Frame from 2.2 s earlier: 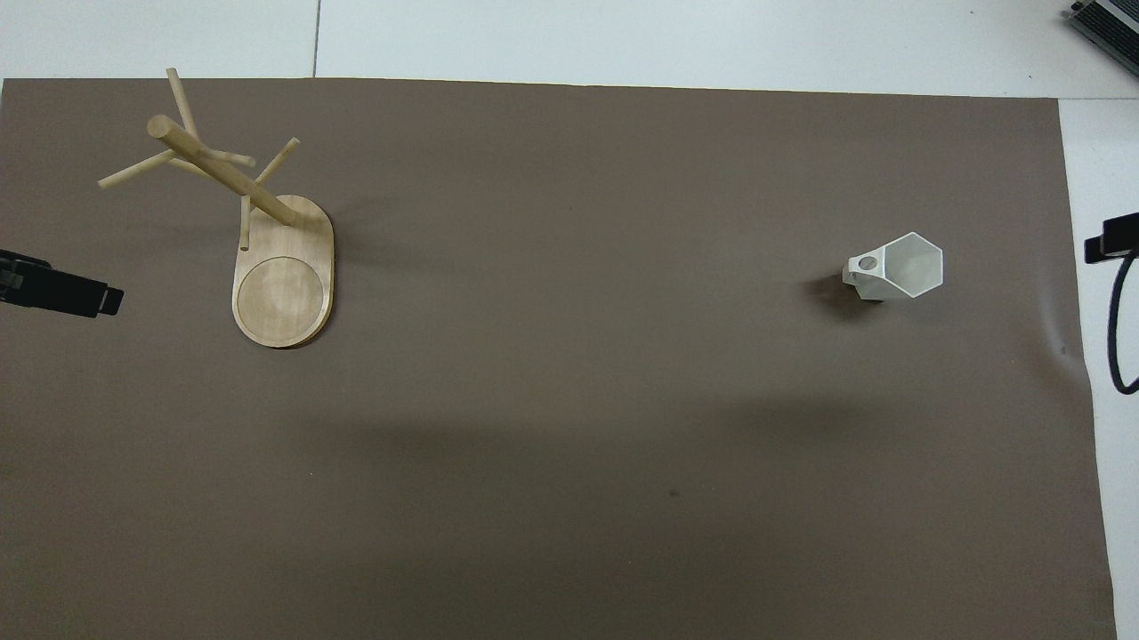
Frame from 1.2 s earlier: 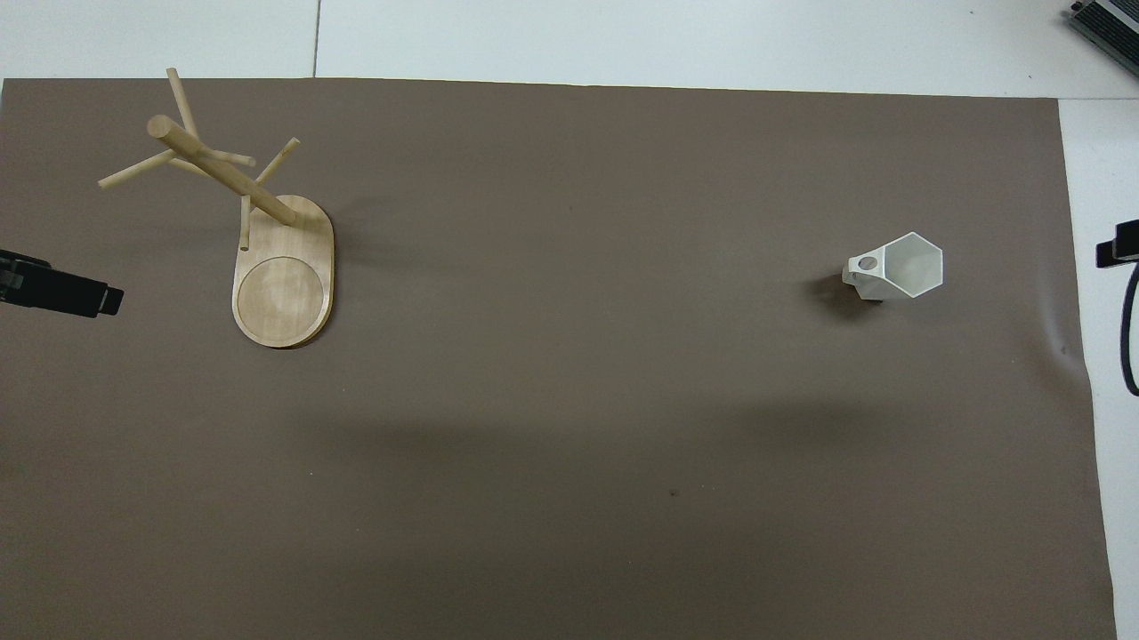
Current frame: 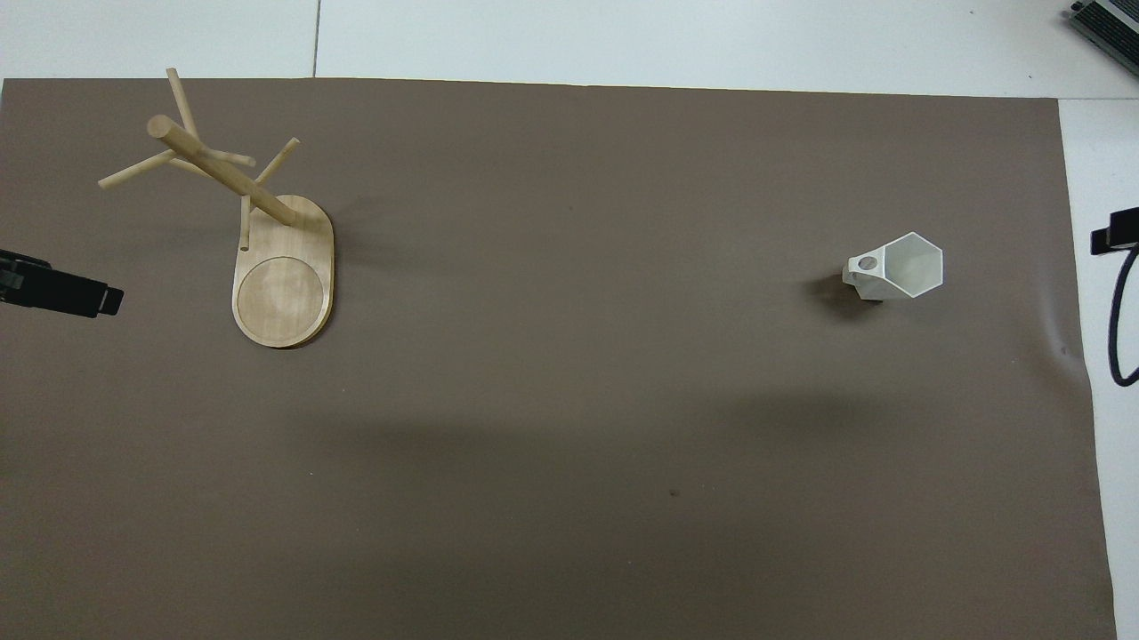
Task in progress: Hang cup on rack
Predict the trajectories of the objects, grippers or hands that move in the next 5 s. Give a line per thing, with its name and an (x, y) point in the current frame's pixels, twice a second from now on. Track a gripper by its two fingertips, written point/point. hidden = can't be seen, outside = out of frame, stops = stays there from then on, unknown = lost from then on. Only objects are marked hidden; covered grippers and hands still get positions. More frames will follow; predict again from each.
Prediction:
white hexagonal cup: (897, 267) (897, 267) (897, 267) (897, 267) (894, 266) (896, 248) (876, 201) (718, 172) (510, 198) (342, 236) (340, 235)
robot's left gripper: (105, 299)/(11, 274) (105, 299)/(11, 274) (106, 303)/(12, 278) (88, 303)/outside (87, 302)/outside (81, 301)/outside (72, 301)/outside (63, 292)/outside (114, 250)/(21, 283) (192, 196)/(136, 276) (241, 173)/(226, 274)
robot's right gripper: outside/(1104, 238) (1097, 229)/(1014, 224) (1008, 234)/(938, 230) (983, 260)/(917, 256) (956, 267)/(912, 264) (936, 239)/(933, 239) (916, 189)/(914, 188) (750, 163)/(748, 162) (520, 204)/(517, 203) (407, 244)/(405, 243) (409, 244)/(406, 242)

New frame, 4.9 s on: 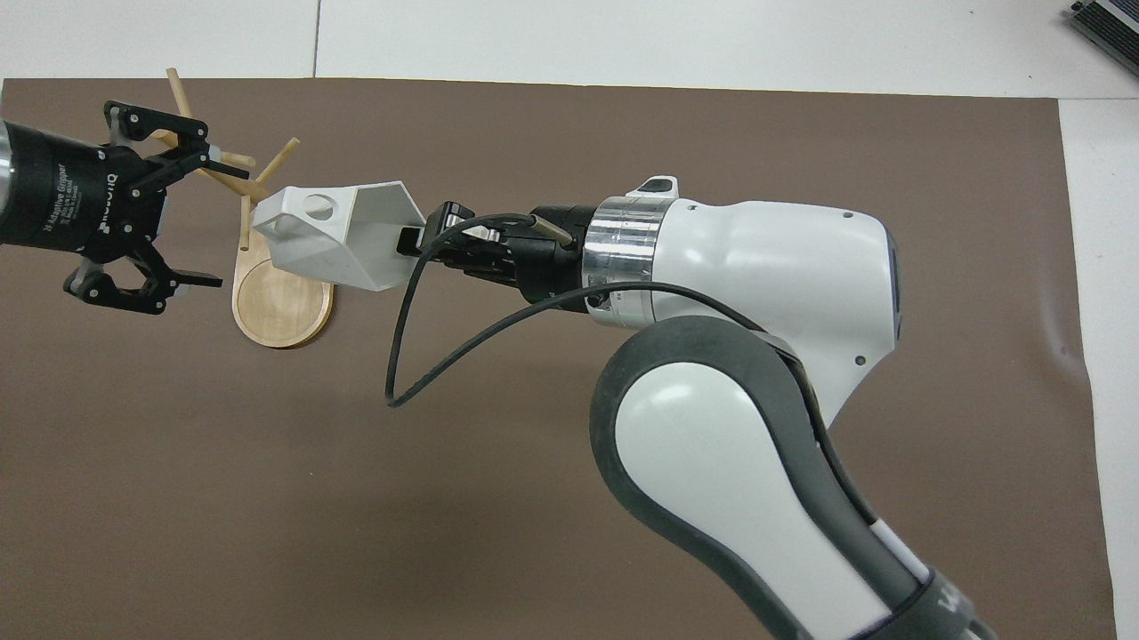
white hexagonal cup: (340, 235) (326, 251) (323, 257) (325, 261) (325, 268) (322, 258) (316, 226) (307, 198) (297, 180) (291, 173) (284, 171)
robot's left gripper: (237, 174)/(217, 274) (261, 178)/(259, 277) (280, 221)/(269, 318) (289, 230)/(277, 327) (297, 245)/(291, 313) (295, 247)/(289, 315) (280, 221)/(291, 284) (265, 213)/(293, 261) (261, 206)/(300, 238) (260, 207)/(303, 229) (257, 206)/(301, 222)
robot's right gripper: (409, 243)/(406, 242) (390, 263)/(387, 261) (391, 265)/(389, 263) (393, 266)/(391, 265) (393, 275)/(390, 274) (393, 276)/(388, 274) (439, 264)/(385, 234) (588, 230)/(526, 209) (820, 225)/(749, 231) (983, 231)/(902, 248) (1041, 249)/(945, 255)

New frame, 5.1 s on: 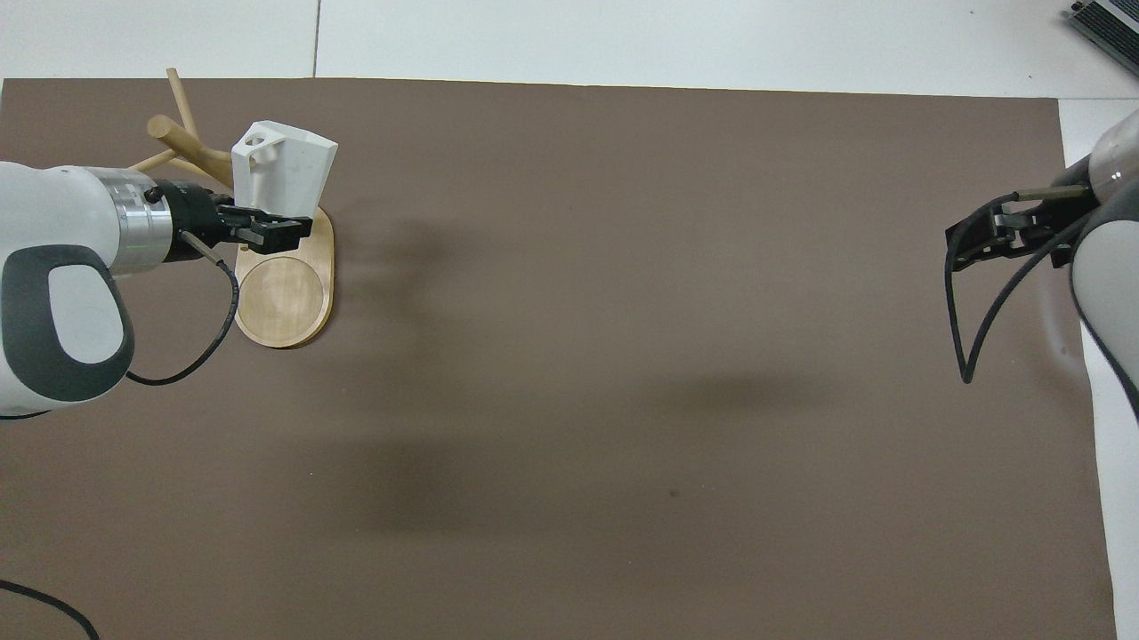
white hexagonal cup: (283, 171) (272, 176) (258, 174) stops
robot's left gripper: (257, 207)/(301, 223) (245, 213)/(288, 227) (237, 212)/(284, 226) (219, 209)/(280, 238) (197, 220)/(247, 285) (218, 231)/(232, 316) (228, 261)/(192, 341) (200, 281)/(121, 329) (141, 288)/(38, 299) (119, 283)/(12, 276) (111, 302)/(3, 295)
robot's right gripper: (1052, 250)/(955, 255) (1130, 258)/(1030, 252) (1108, 251)/(1008, 248) outside/(1045, 224) outside/(1062, 246) outside/(1050, 256) stops

